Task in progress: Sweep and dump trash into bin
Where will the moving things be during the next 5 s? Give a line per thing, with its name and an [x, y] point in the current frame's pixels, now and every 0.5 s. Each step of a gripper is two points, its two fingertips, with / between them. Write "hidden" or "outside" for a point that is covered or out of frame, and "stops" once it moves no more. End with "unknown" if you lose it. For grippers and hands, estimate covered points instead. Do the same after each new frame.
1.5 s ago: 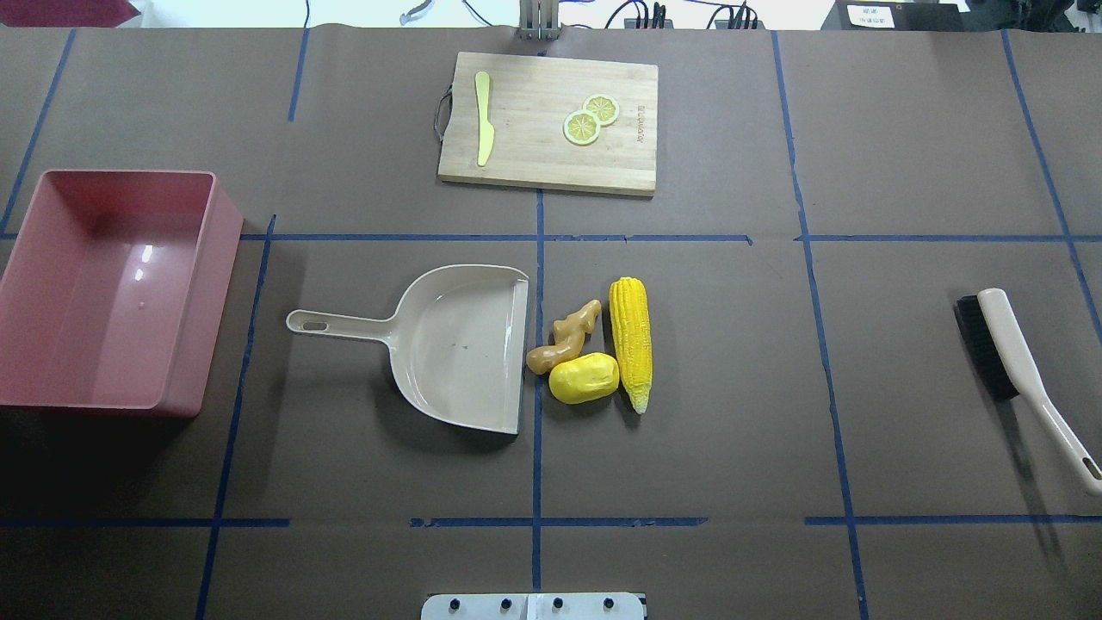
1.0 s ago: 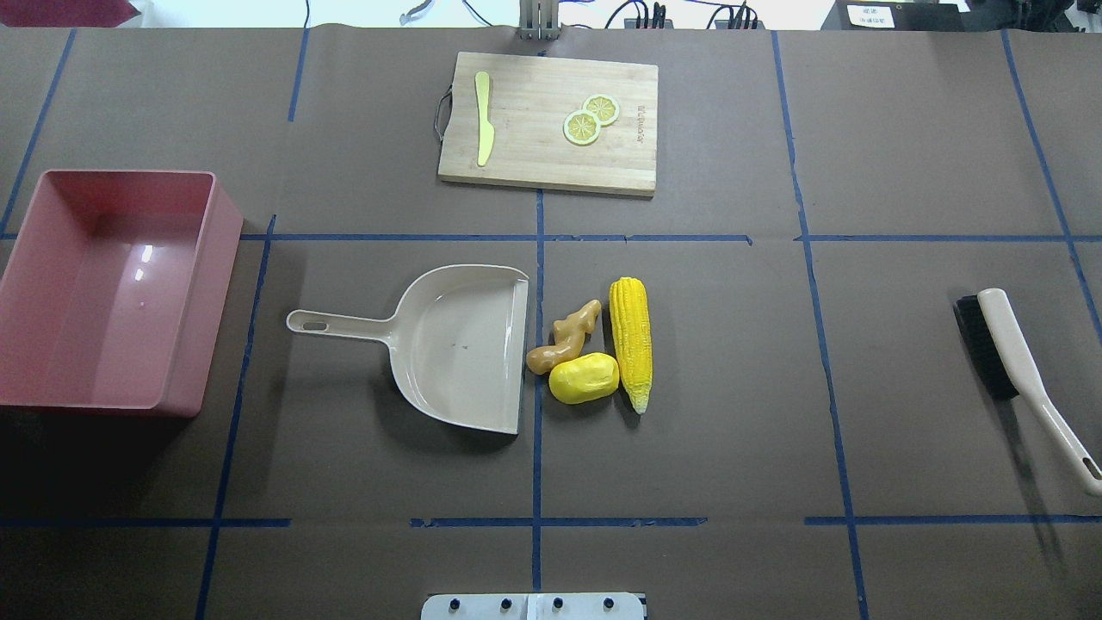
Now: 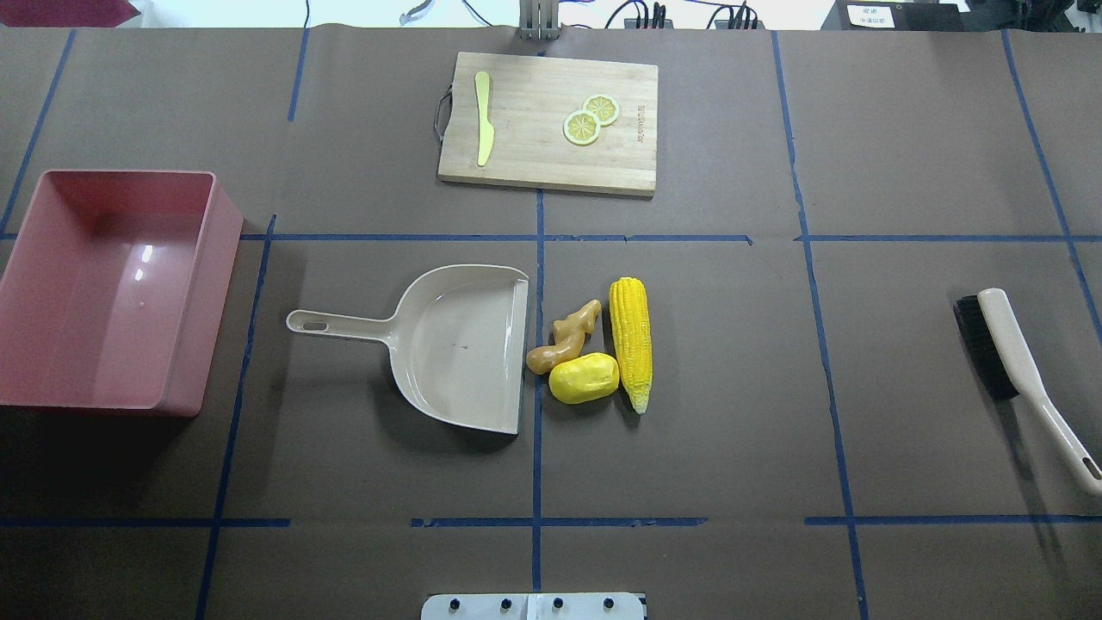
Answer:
white hand brush with black bristles: [1016, 370] [1016, 370] [1016, 370] [1016, 370] [1013, 367] [1007, 361] [995, 348] [986, 339] stops
robot's left gripper: outside outside outside outside outside outside outside [138, 129]/[157, 176] [291, 213]/[295, 270] [358, 283]/[354, 344] [371, 303]/[363, 366]
robot's right gripper: outside [1054, 310]/outside [1006, 384]/[1068, 377] [1003, 419]/[1062, 411] [1019, 422]/[1039, 419] [1009, 411]/[1026, 409] [989, 394]/[1006, 391] stops

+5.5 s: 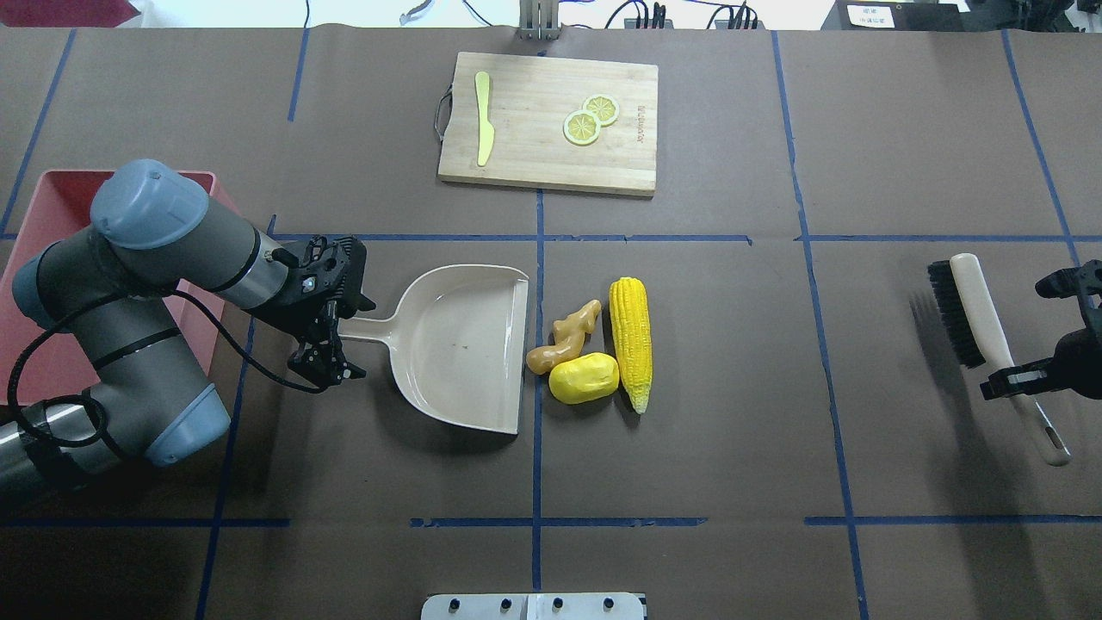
beige dustpan: [443, 346] [443, 346] [443, 351] [443, 350] [428, 313] [431, 331] [440, 351] [444, 349] stops
white hand brush with black bristles: [987, 339] [987, 339] [988, 339] [988, 339] [989, 340] [990, 341] [983, 339] [969, 336] [954, 333] [868, 341] [773, 364]
robot's left gripper: [373, 319]/[364, 380] [371, 331]/[363, 386] [380, 344]/[376, 373] [378, 333]/[376, 354] [356, 303]/[355, 324] [364, 329]/[362, 350] [376, 344]/[374, 365] [382, 344]/[381, 365] stops
robot's right gripper: [987, 390]/[1003, 387] [988, 390]/[1004, 387] [988, 390]/[1005, 387] [988, 390]/[1005, 388] [990, 391]/[1006, 388] [990, 391]/[1006, 389] [991, 392]/[1007, 389] [984, 388]/[1000, 386] [938, 384]/[954, 384] [862, 391]/[878, 391] [763, 417]/[778, 418]

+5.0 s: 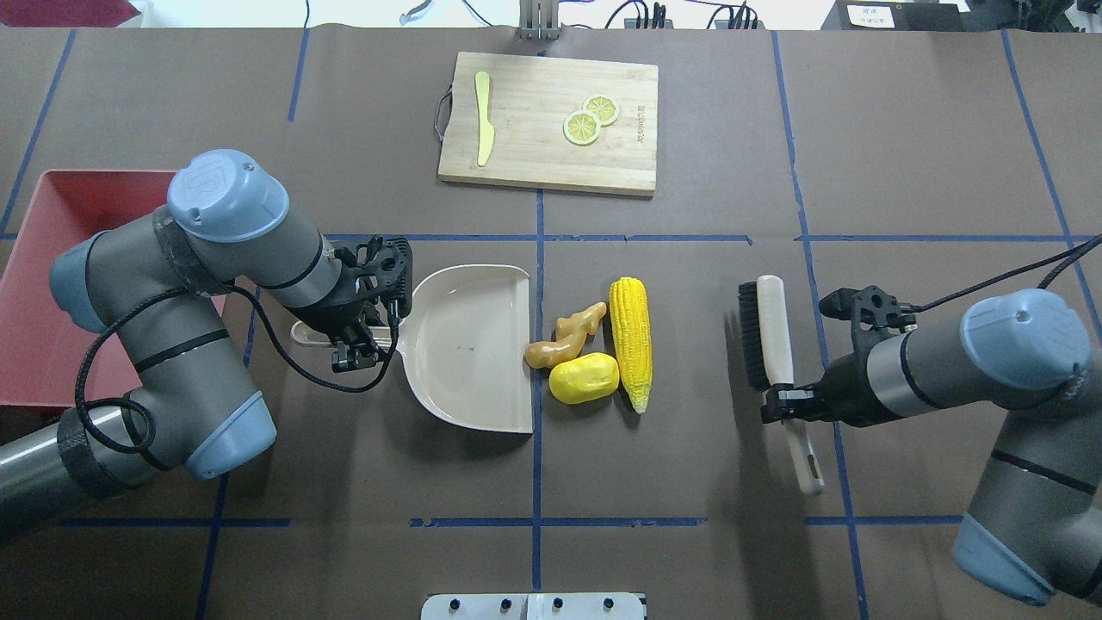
white hand brush with black bristles: [775, 363] [695, 386] [667, 388] [622, 391] [567, 393] [552, 394] [521, 388] [515, 384] [520, 386] [532, 385] [544, 384]
yellow corn cob: [632, 341] [631, 341] [623, 341] [582, 339] [533, 331] [516, 331] [495, 326] [487, 322] [489, 322] [495, 324] [501, 325]
tan ginger root: [568, 338] [568, 338] [565, 337] [535, 327] [481, 313] [475, 320] [452, 316] stops
yellow lemon-like fruit: [584, 377] [583, 377] [575, 380] [538, 388] [492, 384] [477, 387] [449, 380] stops
robot's right gripper: [765, 417]/[781, 418] [685, 437]/[700, 438] [634, 444]/[650, 445] [589, 440]/[605, 441] [550, 447]/[567, 447] [523, 448]/[540, 448] [505, 443]/[523, 443] [503, 441]/[521, 440] [509, 443]/[527, 441] [524, 441]/[542, 440] [535, 442]/[554, 440]

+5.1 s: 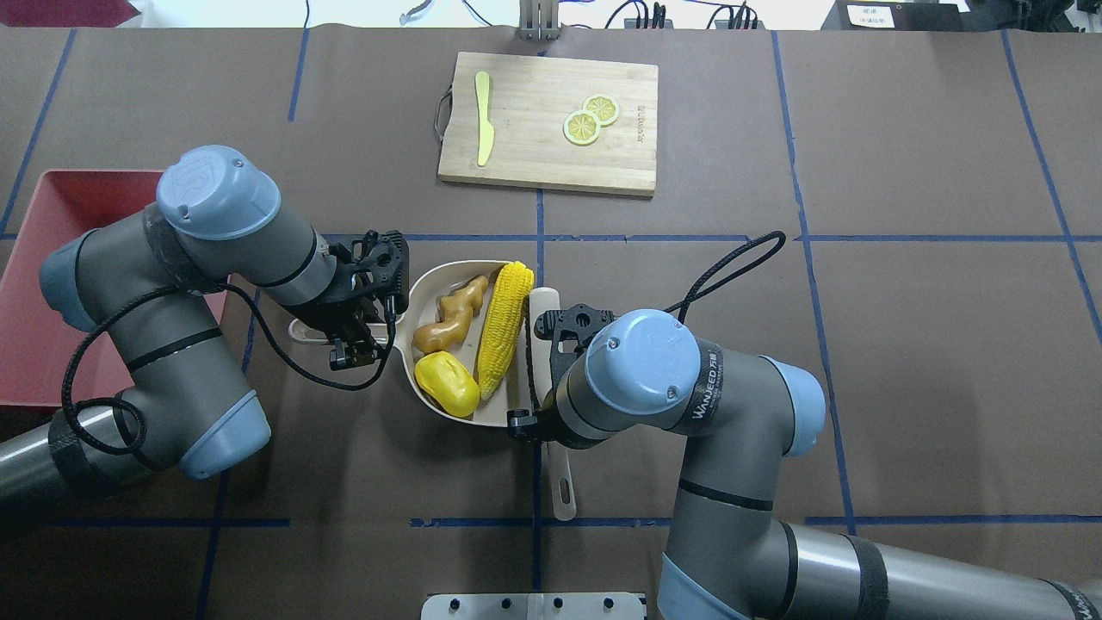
beige dustpan: [448, 341] [448, 341] [448, 341] [448, 336] [441, 317] [396, 276] [297, 217] [198, 158] [128, 138] [37, 120] [41, 140]
white hand brush with black bristles: [548, 384] [552, 383] [568, 385] [591, 382] [620, 375] [637, 370] [647, 362] [657, 355] [659, 351] stops
yellow corn cob: [503, 325] [506, 325] [506, 325] [505, 320] [496, 299] [452, 257] [355, 197] [258, 138] [185, 111] [82, 97] [95, 122]
tan ginger root: [453, 317] [453, 315] [450, 317] [449, 312] [441, 294] [398, 254] [302, 199] [207, 144] [142, 121] [33, 105] [40, 118]
yellow lemon-like fruit: [448, 384] [448, 383] [446, 382] [446, 379] [437, 362] [393, 323] [293, 265] [193, 208] [118, 182] [24, 172] [30, 189]
robot's left gripper: [384, 340]/[384, 361] [385, 339]/[385, 361] [383, 340]/[382, 361] [384, 337]/[384, 358] [377, 329]/[376, 351] [339, 287]/[338, 307] [251, 217]/[250, 237] [134, 189]/[130, 207] [16, 161]/[9, 180] outside outside
robot's right gripper: [539, 441]/[557, 439] [548, 439]/[566, 437] [566, 443]/[586, 441] [591, 440]/[610, 437] [623, 433]/[641, 430] [637, 426]/[656, 423] [653, 411]/[672, 408] [655, 408]/[674, 406] stops

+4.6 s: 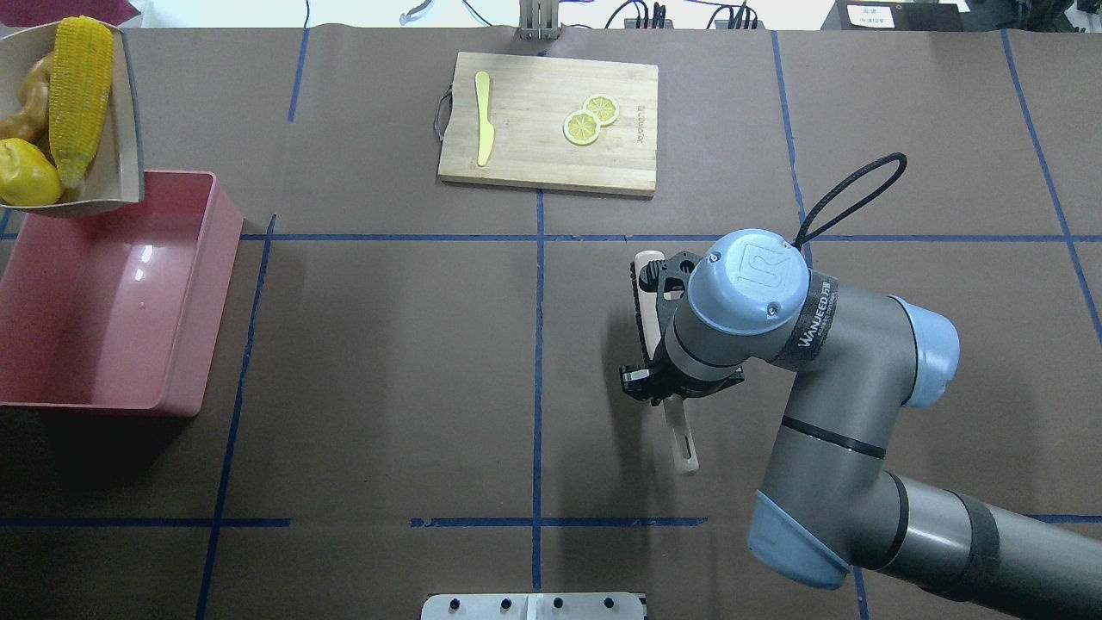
beige dustpan: [34, 121] [42, 144] [36, 155] [34, 165] [33, 176] [34, 189] [31, 184] [12, 166] [7, 159] stops
yellow corn cob: [79, 98] [98, 126] [97, 140] [133, 205] [176, 273] [189, 270] stops
tan ginger root: [29, 105] [42, 121] [39, 129] [46, 155] [67, 194] [162, 291] stops
yellow lemon-like fruit: [22, 174] [32, 191] [26, 198] [22, 213] [20, 229] [26, 246] [24, 244] [12, 231] [14, 227] [46, 254] [112, 256]

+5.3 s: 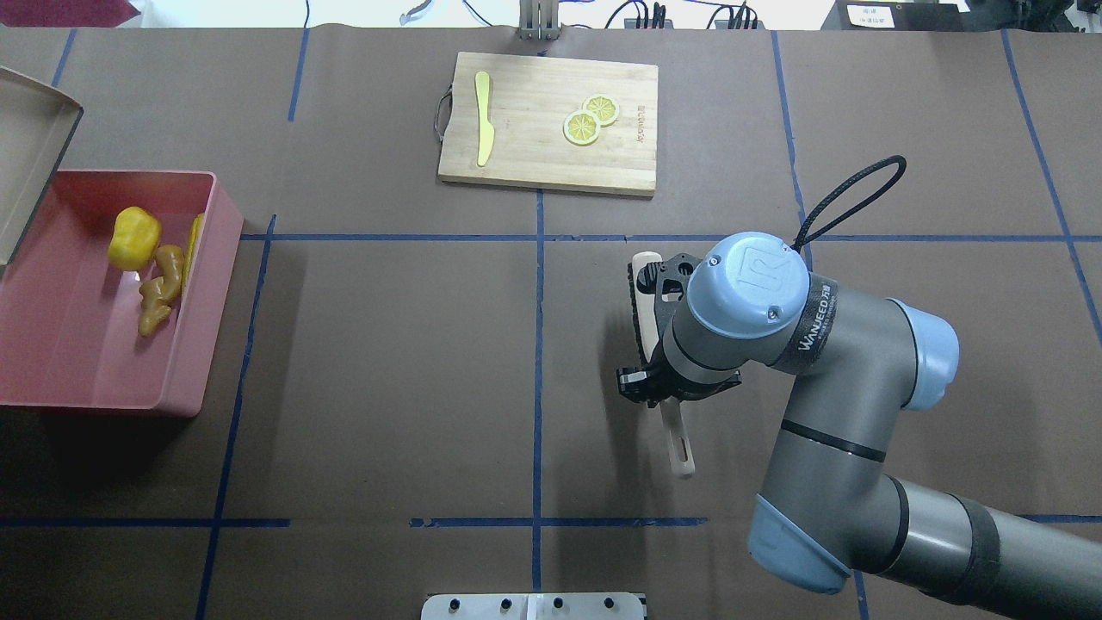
beige dustpan: [0, 162] [18, 149] [37, 136] [117, 126] [283, 199] [343, 254] [404, 308] [460, 358] stops
white hand brush with black bristles: [656, 346] [656, 347] [656, 348] [655, 348] [653, 346] [653, 346] [653, 345] [653, 345] [654, 346] [659, 344] [694, 327]
robot's left gripper: outside outside outside [11, 128]/[9, 151] [214, 215]/[212, 236] [332, 314]/[330, 336] [381, 355]/[379, 376] [396, 351]/[395, 375] [380, 290]/[379, 353] [262, 203]/[269, 272] [39, 133]/[69, 190]
robot's right gripper: [653, 403]/[672, 401] [652, 404]/[671, 402] [653, 404]/[672, 402] [653, 403]/[672, 401] [648, 402]/[667, 400] [647, 402]/[667, 401] [648, 402]/[667, 400] [647, 401]/[667, 400] [647, 402]/[666, 401] [660, 398]/[679, 396] [709, 373]/[728, 371]

